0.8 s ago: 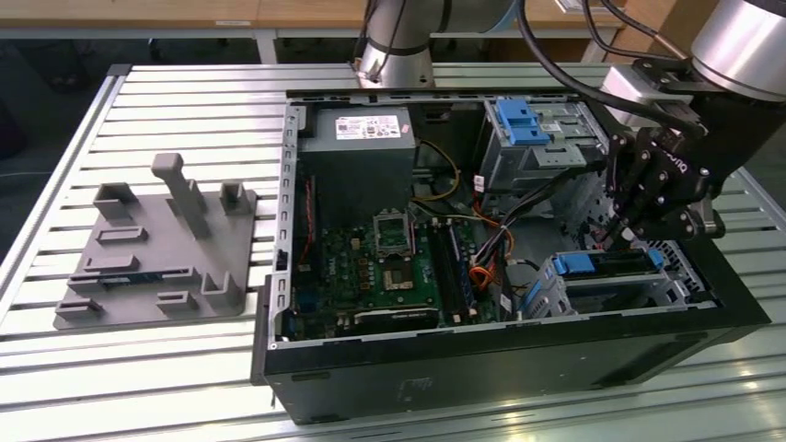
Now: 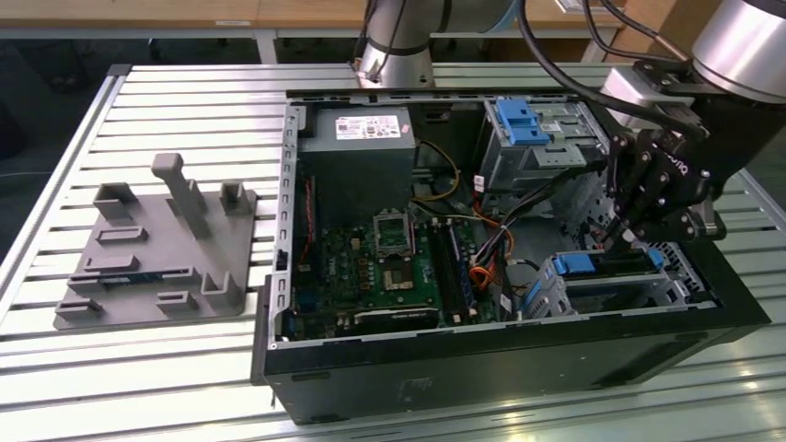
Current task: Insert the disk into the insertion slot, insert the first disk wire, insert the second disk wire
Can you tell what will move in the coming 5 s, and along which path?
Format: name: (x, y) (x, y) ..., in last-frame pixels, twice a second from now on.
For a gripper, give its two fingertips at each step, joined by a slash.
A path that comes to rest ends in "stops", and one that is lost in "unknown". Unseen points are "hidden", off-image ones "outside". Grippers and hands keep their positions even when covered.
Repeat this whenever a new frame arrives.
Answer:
gripper: (609, 247)/(611, 251) (610, 249)/(612, 253) (610, 250)/(612, 253) (610, 250)/(612, 254) (610, 251)/(612, 254) (610, 252)/(612, 255) (610, 252)/(612, 256) (610, 253)/(612, 257) (610, 255)/(612, 259) (611, 261)/(613, 264) (610, 257)/(616, 268)

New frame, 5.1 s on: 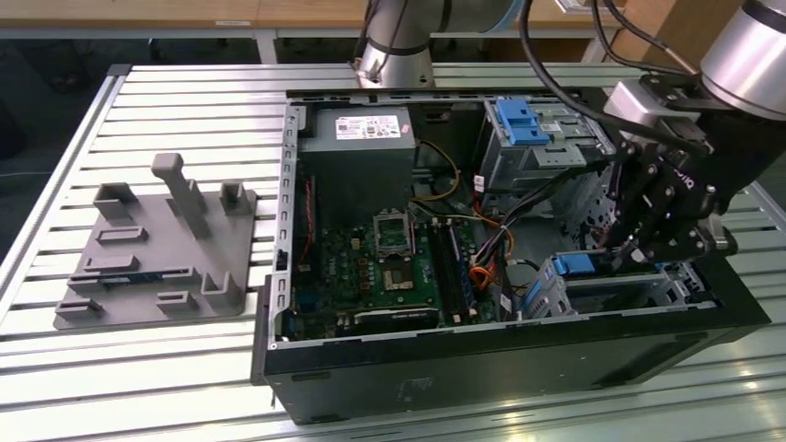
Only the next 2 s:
gripper: (610, 252)/(620, 269) (618, 232)/(633, 257) (626, 210)/(642, 235) (632, 194)/(649, 218) (642, 189)/(650, 200)

